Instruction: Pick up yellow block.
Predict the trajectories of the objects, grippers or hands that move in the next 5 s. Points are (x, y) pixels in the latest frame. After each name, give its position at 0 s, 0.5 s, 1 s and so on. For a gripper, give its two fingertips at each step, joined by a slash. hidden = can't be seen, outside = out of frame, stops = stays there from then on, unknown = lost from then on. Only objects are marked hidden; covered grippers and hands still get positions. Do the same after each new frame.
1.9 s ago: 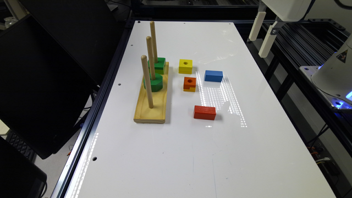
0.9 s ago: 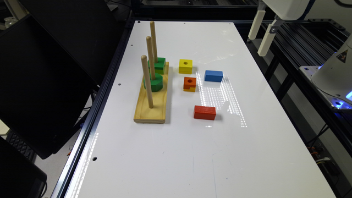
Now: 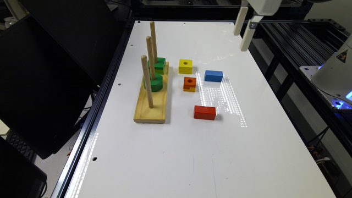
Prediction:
white robot gripper: (243, 50)/(237, 35) (239, 48)/(233, 33) (235, 47)/(229, 32) (228, 46)/(223, 31) (224, 45)/(219, 30) (218, 43)/(214, 29) (208, 43)/(205, 29) (198, 43)/(196, 29) (193, 41)/(192, 28) (191, 50)/(190, 36) (191, 57)/(189, 43)

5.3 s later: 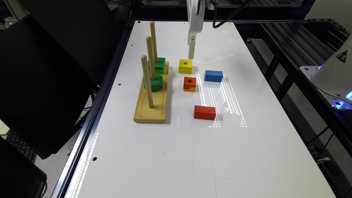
white robot gripper: (191, 58)/(190, 44) (191, 58)/(190, 44) (186, 61)/(186, 47) (185, 66)/(185, 52) (185, 69)/(185, 55) (185, 70)/(185, 56) (185, 73)/(185, 58) (186, 75)/(186, 60) (186, 76)/(186, 61) stops

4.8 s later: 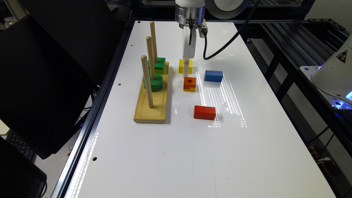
yellow block with hole: (185, 67) (185, 67) (185, 67) (185, 67) (185, 67) (185, 66) (185, 64) (186, 55) (187, 44) (189, 31) (191, 19)
white robot gripper: (186, 78)/(186, 63) (185, 76)/(186, 65) (185, 75)/(186, 66) (185, 75)/(186, 66) (185, 75)/(186, 66) (185, 74)/(185, 65) (185, 73)/(185, 63) (185, 64)/(186, 55) (187, 53)/(187, 45) (189, 41)/(189, 32) (190, 28)/(190, 20)

